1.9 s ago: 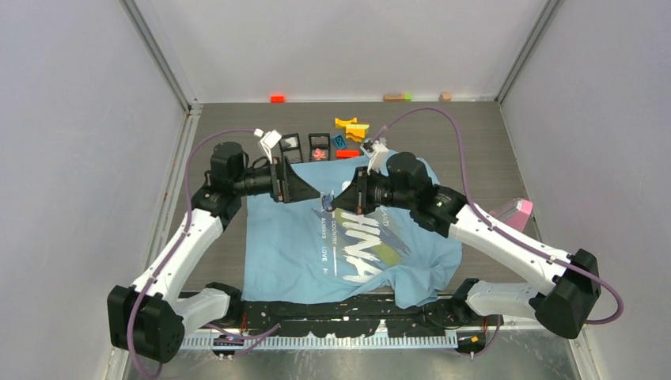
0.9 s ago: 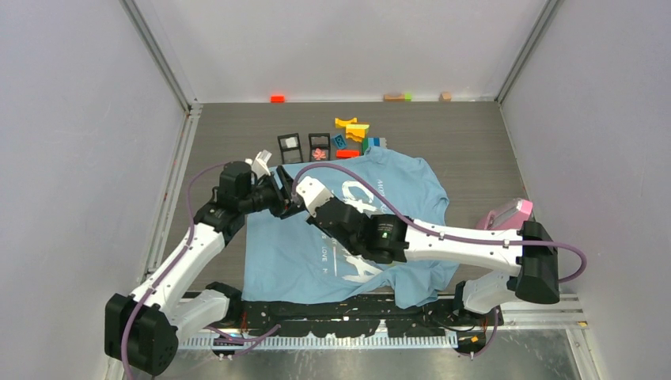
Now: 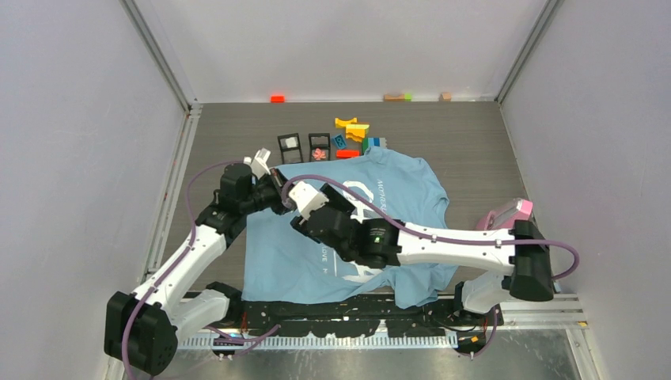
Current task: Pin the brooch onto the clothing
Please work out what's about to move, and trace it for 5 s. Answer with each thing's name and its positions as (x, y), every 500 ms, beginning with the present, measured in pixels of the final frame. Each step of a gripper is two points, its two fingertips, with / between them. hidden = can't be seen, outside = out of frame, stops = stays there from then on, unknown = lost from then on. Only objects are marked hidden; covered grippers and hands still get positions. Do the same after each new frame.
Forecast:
round white brooch: hidden hidden (319, 217) (320, 225) (320, 227) (320, 227) (321, 225) (328, 208) stops
robot's left gripper: (313, 197)/(314, 196) (318, 198)/(318, 198) (318, 209)/(318, 210) (317, 217)/(317, 218) (317, 219)/(317, 219) (317, 218)/(317, 219) (319, 213)/(318, 216) (320, 208)/(319, 212) (323, 210)/(323, 212) stops
robot's right gripper: (311, 216)/(329, 196) (333, 195)/(353, 183) (328, 221)/(336, 214) (324, 217)/(327, 214) (321, 219)/(322, 218) (321, 220)/(322, 219) (323, 217)/(323, 217) (335, 200)/(335, 200) (331, 197)/(331, 197) (330, 199)/(331, 198) (327, 203)/(330, 201)

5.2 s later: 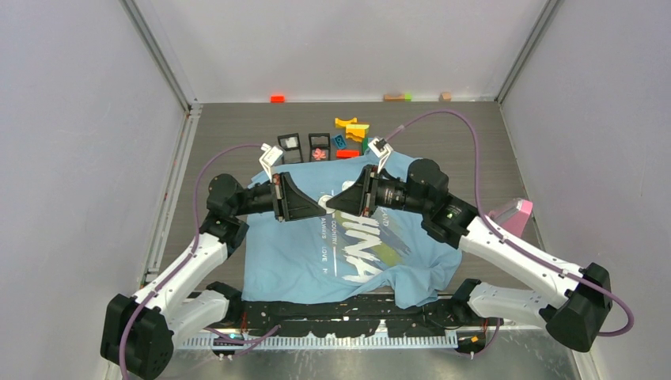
round white brooch: (326, 204) (326, 204) (326, 204) (326, 204) (335, 205) (356, 207) (365, 197) (368, 193) (370, 202) (372, 205) (378, 210)
robot's left gripper: (325, 209)/(325, 209) (324, 210)/(324, 210) (325, 213)/(325, 213) (325, 209)/(325, 209) (335, 210)/(335, 210) (356, 210)/(356, 210) (361, 204)/(361, 204) (367, 192)/(368, 192) (367, 207)/(368, 207) (368, 208)/(368, 208) (381, 214)/(381, 214)
robot's right gripper: (327, 204)/(329, 203) (325, 205)/(326, 204) (322, 209)/(325, 208) (341, 206)/(356, 198) (388, 213)/(411, 215) (395, 250)/(412, 254) (387, 272)/(405, 277) (406, 228)/(422, 236) (409, 219)/(418, 223) (411, 224)/(411, 224) (407, 222)/(417, 227)

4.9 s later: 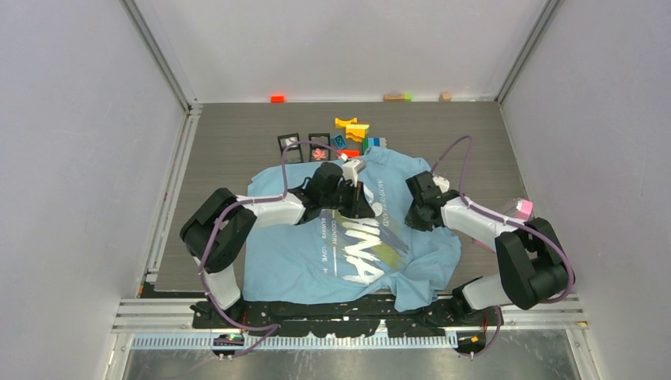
round white brooch: (375, 209) (385, 212) (389, 218) (396, 225) hidden hidden hidden (393, 227) (388, 230) (379, 238) (378, 239)
light blue printed T-shirt: (351, 231) (351, 231) (351, 231) (350, 231) (348, 232) (348, 232) (348, 232) (348, 232) (345, 234) (339, 239) (338, 240)
robot's left gripper: (373, 214)/(374, 214) (383, 216)/(383, 217) (387, 223)/(387, 223) (393, 227)/(394, 228) (392, 229)/(393, 229) (393, 231)/(394, 231) (393, 231)/(394, 231) (391, 231)/(392, 231) (390, 233)/(390, 233) (377, 245)/(377, 246) (375, 244)/(375, 244)
robot's right gripper: (409, 224)/(412, 225) (408, 228)/(418, 233) (408, 234)/(408, 234) (407, 227)/(407, 227) (402, 226)/(402, 226) (396, 229)/(396, 229) (397, 233)/(397, 233) (394, 225)/(412, 232) (400, 215)/(421, 221) (382, 234)/(397, 232) (380, 246)/(389, 245)

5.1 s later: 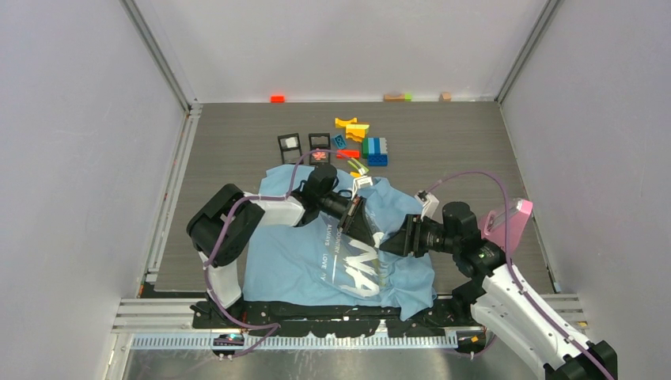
robot's left gripper: (375, 243)/(375, 244) (375, 243)/(375, 243) (374, 243)/(374, 243) (375, 240)/(375, 240) (377, 237)/(377, 237) (368, 237)/(372, 245) (329, 195)/(348, 208) (250, 187)/(281, 188) (241, 199)/(273, 199) stops
robot's right gripper: (380, 247)/(388, 246) (379, 243)/(384, 243) (378, 243)/(380, 244) (380, 239)/(382, 239) (383, 236)/(386, 236) (392, 226)/(405, 229) (391, 202)/(411, 205) (344, 170)/(362, 169) (311, 158)/(328, 155) (308, 155)/(326, 151) (311, 155)/(322, 153)

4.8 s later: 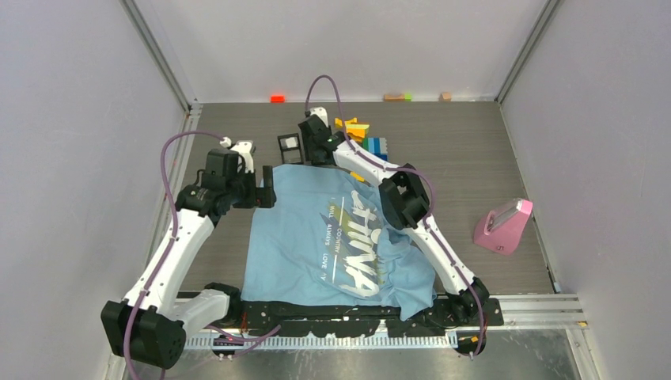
robot's left gripper: (244, 197)/(275, 198) (245, 197)/(276, 198) (256, 197)/(285, 197) (289, 196)/(308, 188) (305, 198)/(314, 193) (313, 202)/(323, 198) (323, 207)/(324, 206) (319, 207)/(320, 207) (319, 209)/(319, 209) (318, 209)/(319, 208) (308, 207)/(320, 202)
robot's right gripper: (311, 155)/(323, 152) (311, 158)/(323, 156) (308, 159)/(320, 155) (310, 195)/(320, 186) (312, 206)/(321, 196) (314, 211)/(323, 200) (317, 214)/(326, 203) (316, 221)/(329, 205) (311, 226)/(320, 213) (316, 219)/(320, 214) (324, 207)/(324, 207)

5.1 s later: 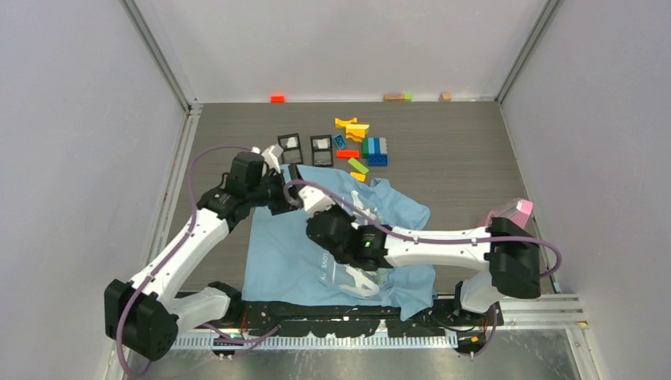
pink and gold brooch: hidden (353, 173) (338, 173) (335, 168) (331, 170) (330, 172) (331, 175) (335, 201) (360, 241) (371, 250) (375, 249)
robot's left gripper: (300, 206)/(318, 199) (289, 191)/(309, 188) (316, 175)/(319, 174) (325, 179)/(326, 180) (330, 183)/(330, 184) (330, 180)/(330, 180) (330, 180)/(330, 180) (337, 215)/(338, 215) (357, 251)/(358, 251) (368, 255)/(368, 255) (374, 252)/(375, 252)
robot's right gripper: (332, 203)/(332, 203) (357, 178)/(357, 178) (343, 177)/(343, 177) (339, 172)/(339, 172) (336, 175)/(336, 175) (335, 177)/(335, 177) (336, 181)/(340, 180) (373, 200)/(392, 201) (390, 242)/(404, 241) (387, 248)/(399, 246) (390, 246)/(390, 246)

